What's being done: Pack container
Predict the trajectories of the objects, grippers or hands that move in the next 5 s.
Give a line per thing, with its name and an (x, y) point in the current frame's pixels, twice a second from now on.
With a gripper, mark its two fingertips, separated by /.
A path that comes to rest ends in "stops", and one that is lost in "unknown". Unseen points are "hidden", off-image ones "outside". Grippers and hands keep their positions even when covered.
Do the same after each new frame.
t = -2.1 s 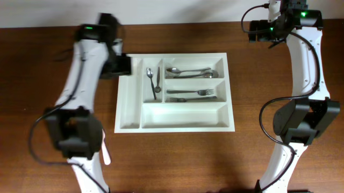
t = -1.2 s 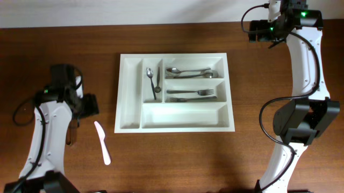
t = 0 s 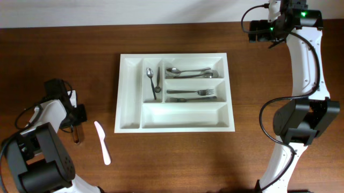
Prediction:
metal tongs: (72, 117) (70, 89) (108, 72) (133, 86) (134, 95) stops
robot's left gripper: (76, 121)/(76, 121) (75, 90)/(75, 90) (117, 73)/(117, 73) (133, 87)/(142, 87) (104, 87)/(123, 85) (92, 109)/(115, 107) (87, 138)/(107, 133) (93, 130)/(106, 125) (97, 125)/(100, 124) (95, 130)/(108, 124) (97, 137)/(110, 131)

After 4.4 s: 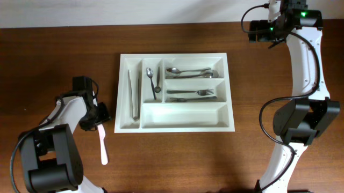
white plastic knife: (102, 142) (102, 142) (102, 142) (102, 143) (99, 137) (96, 132) (95, 129) (95, 129) (95, 129) (98, 128) (95, 120)
robot's left gripper: (94, 125)/(107, 119) (97, 137)/(110, 131) (97, 143)/(110, 137) (99, 142)/(106, 139) (101, 140)/(101, 139) (87, 110)/(87, 110) (86, 110)/(95, 107) (95, 130)/(103, 127) (93, 132)/(105, 128) (93, 129)/(104, 125) (97, 127)/(99, 126)

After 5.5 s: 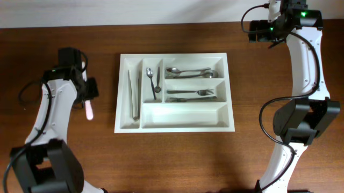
white plastic knife: (87, 96) (148, 98) (180, 108) (186, 117) stops
robot's left gripper: (87, 94)/(90, 93) (151, 78)/(152, 80) (189, 100)/(189, 102) (183, 92)/(190, 116) (99, 67)/(127, 69) (70, 74)/(99, 68) stops
robot's right gripper: (249, 35)/(275, 35) (249, 35)/(275, 35) (249, 35)/(275, 35) (249, 35)/(275, 35) (249, 35)/(275, 35) (249, 35)/(275, 35) (249, 35)/(275, 35) (249, 35)/(275, 35) (255, 14)/(287, 11) (315, 50)/outside (282, 106)/(331, 98)

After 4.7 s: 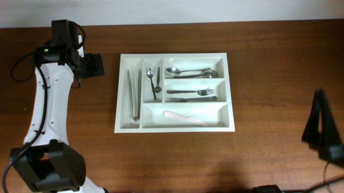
robot's left gripper: (71, 74)/(99, 68) (71, 74)/(99, 68) (71, 74)/(99, 68) (71, 74)/(99, 68) (71, 74)/(99, 68) (71, 74)/(99, 68) (64, 64)/(97, 58) (13, 118)/(64, 111) (51, 135)/(89, 128) (69, 122)/(100, 116) (74, 124)/(103, 118)
robot's right gripper: (316, 85)/outside (256, 104)/(293, 98) (242, 115)/(272, 110) (236, 119)/(265, 114) stops

